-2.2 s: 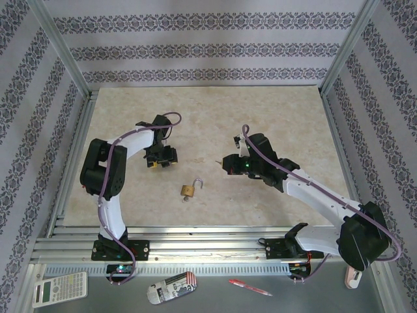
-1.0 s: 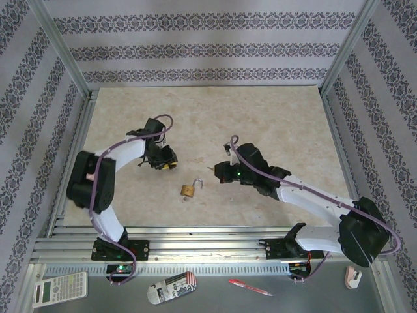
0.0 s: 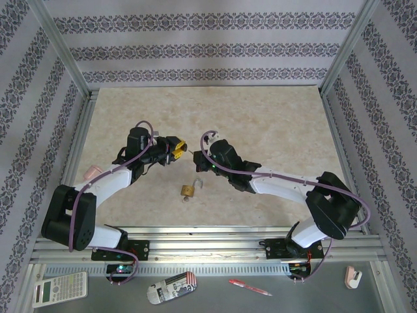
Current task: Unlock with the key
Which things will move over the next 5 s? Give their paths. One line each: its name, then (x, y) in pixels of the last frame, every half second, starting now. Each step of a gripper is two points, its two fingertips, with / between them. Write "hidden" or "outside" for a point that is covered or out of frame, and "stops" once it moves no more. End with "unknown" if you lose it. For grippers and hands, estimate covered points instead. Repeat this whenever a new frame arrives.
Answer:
small black padlock: (182, 147) (183, 147) (183, 148) (183, 148) (183, 149) (184, 150) (185, 149) (186, 148) (187, 150) (184, 152) (186, 158)
robot's left gripper: (183, 148)/(184, 143) (184, 149)/(184, 144) (183, 149)/(184, 144) (184, 149)/(185, 145) (184, 151)/(185, 147) (184, 152)/(185, 147) (186, 149)/(188, 144) (188, 151)/(190, 147) (186, 151)/(189, 148) (181, 153)/(185, 150) (185, 158)/(189, 155)

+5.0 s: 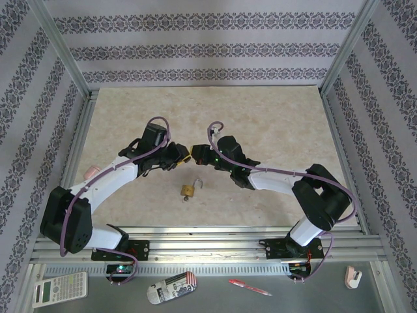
small black padlock: (186, 158) (177, 157) (169, 173) (169, 177) stops
small silver key with ring: (192, 152) (197, 150) hidden hidden (209, 174) (209, 166) (210, 158) (208, 154) (204, 155) (204, 156) (197, 140)
robot's left gripper: (185, 158)/(189, 155) (176, 155)/(179, 151) (168, 173)/(172, 171) (167, 178)/(171, 176) (165, 179)/(172, 176) (164, 174)/(173, 170) (180, 166)/(187, 158) (199, 157)/(200, 147) (202, 152)/(202, 149) (203, 151)/(203, 151) (192, 126)/(192, 126)
robot's right gripper: (191, 149)/(191, 149) (199, 149)/(201, 149) (201, 166)/(212, 164) (206, 174)/(214, 170) (209, 170)/(215, 168) (212, 168)/(212, 168) (215, 161)/(215, 161) (209, 157)/(209, 157) (206, 157)/(206, 157) (207, 159)/(207, 159) (206, 138)/(212, 140)

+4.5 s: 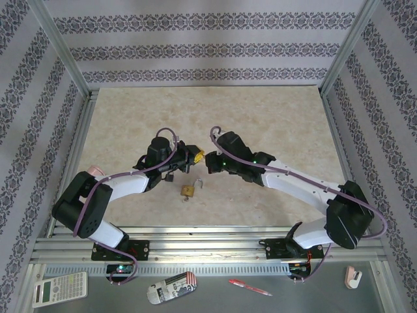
small silver key with ring: (204, 156) (197, 140) (193, 132) (192, 132) (194, 137) (200, 146) (216, 158) (223, 163) (225, 165) stops
robot's left gripper: (203, 151)/(203, 151) (192, 125)/(192, 125) (191, 122)/(191, 122) (191, 123)/(191, 123) (176, 127)/(181, 123) (158, 136)/(171, 130) (168, 170)/(178, 172) (166, 178)/(175, 181) (165, 178)/(173, 181) (163, 177)/(173, 180) (167, 175)/(176, 177)
robot's right gripper: (207, 159)/(207, 159) (206, 138)/(212, 140) (194, 135)/(197, 136) (191, 133)/(192, 133) (193, 136)/(193, 136) (201, 148)/(201, 148) (218, 162)/(218, 162) (225, 166)/(225, 166) (226, 168)/(226, 168) stops

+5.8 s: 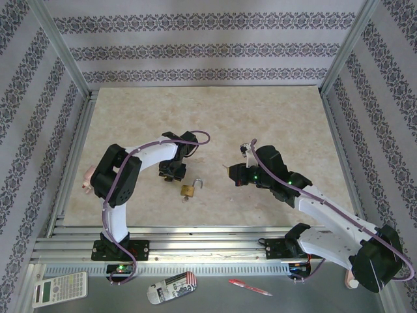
small black padlock: (169, 177) (177, 154) (186, 131) (194, 108) (193, 112) (191, 117) (190, 120) (188, 121) (186, 122) (186, 123) (185, 128)
small silver key with ring: (227, 168) (219, 159) (211, 150) (203, 142) (201, 137) (199, 132) (197, 130) (195, 133) (194, 135) (192, 135) (189, 138)
robot's left gripper: (166, 177)/(174, 179) (170, 179)/(172, 179) (176, 172)/(178, 172) (196, 106)/(196, 105) (196, 110)/(196, 108) (195, 119)/(195, 118) (193, 119)/(193, 119) (190, 120)/(190, 119) (190, 121)/(190, 121) (190, 123)/(190, 122) (190, 125)/(190, 124)
robot's right gripper: (228, 170)/(228, 170) (229, 170)/(229, 170) (225, 168)/(225, 168) (205, 144)/(205, 144) (204, 131)/(204, 131) (200, 131)/(200, 131) (198, 132)/(198, 132) (196, 139)/(196, 139) (194, 137)/(194, 137) (192, 138)/(192, 138) (190, 138)/(190, 138)

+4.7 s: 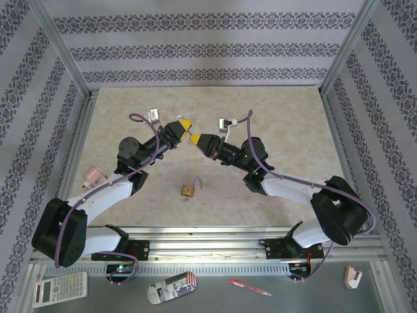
small black padlock: (186, 123) (185, 130) (186, 130) (194, 121) (193, 121) (196, 149) (198, 164) (200, 166) (201, 167) stops
small silver key with ring: (191, 136) (188, 140) (189, 138) (196, 130) (195, 130) (197, 160) (197, 175) hidden hidden hidden hidden
robot's left gripper: (190, 123)/(190, 122) (189, 130)/(190, 130) (192, 131)/(192, 131) (200, 121)/(200, 121) (199, 120)/(198, 120) (197, 149)/(198, 150) (203, 170)/(204, 171) (205, 172)/(206, 174) stops
robot's right gripper: (191, 137)/(191, 137) (189, 140)/(189, 140) (189, 139)/(189, 139) (198, 129)/(198, 129) (197, 128)/(197, 128) (214, 126)/(217, 131) (199, 151)/(208, 150) (197, 161)/(206, 159) (200, 162)/(202, 161) stops

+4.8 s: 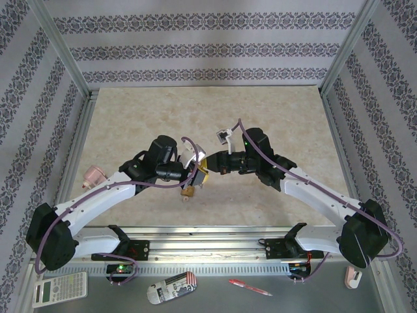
small black padlock: (203, 167) (204, 170) (206, 172) (205, 171) (205, 169) (202, 169) (198, 170) (194, 170) (173, 182) (163, 193) (167, 196)
small silver key with ring: hidden hidden hidden hidden (201, 179) (199, 180) (195, 180) (191, 181) (169, 189) (158, 197) (162, 200)
robot's left gripper: (207, 175)/(208, 176) (207, 176)/(208, 177) (209, 179)/(211, 181) (201, 163)/(207, 169) (205, 169)/(209, 175) (211, 172)/(216, 178) (213, 175)/(215, 177) (196, 173)/(197, 174) (153, 182)/(154, 182) (159, 194)/(160, 194) (163, 197)/(163, 197)
robot's right gripper: (202, 162)/(203, 162) (202, 166)/(204, 166) (207, 168)/(207, 168) (212, 163)/(212, 163) (213, 164)/(213, 164) (213, 164)/(213, 164) (212, 165)/(212, 165) (214, 166)/(223, 167) (222, 168)/(235, 169) (227, 171)/(240, 172) (234, 174)/(245, 174)

